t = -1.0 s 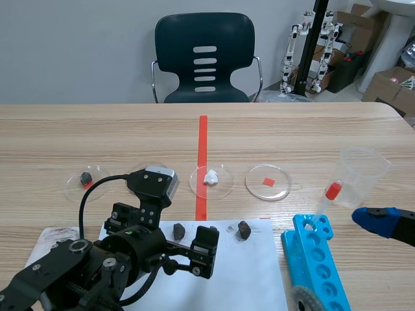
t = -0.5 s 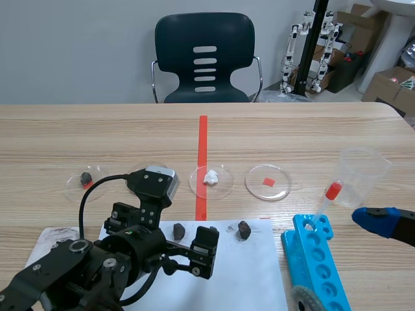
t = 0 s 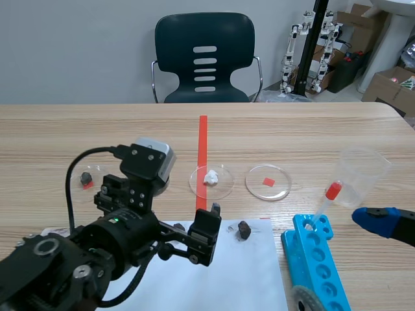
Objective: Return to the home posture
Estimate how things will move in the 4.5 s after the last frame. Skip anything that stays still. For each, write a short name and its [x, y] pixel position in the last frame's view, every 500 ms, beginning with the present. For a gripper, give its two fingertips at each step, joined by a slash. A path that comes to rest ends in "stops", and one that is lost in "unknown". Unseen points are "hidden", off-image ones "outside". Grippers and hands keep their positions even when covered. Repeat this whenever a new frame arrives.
robot's left gripper: [157, 186]/[211, 203] [123, 188]/[180, 222] [90, 194]/[156, 249] [62, 208]/[130, 265] [58, 205]/[128, 255] stops

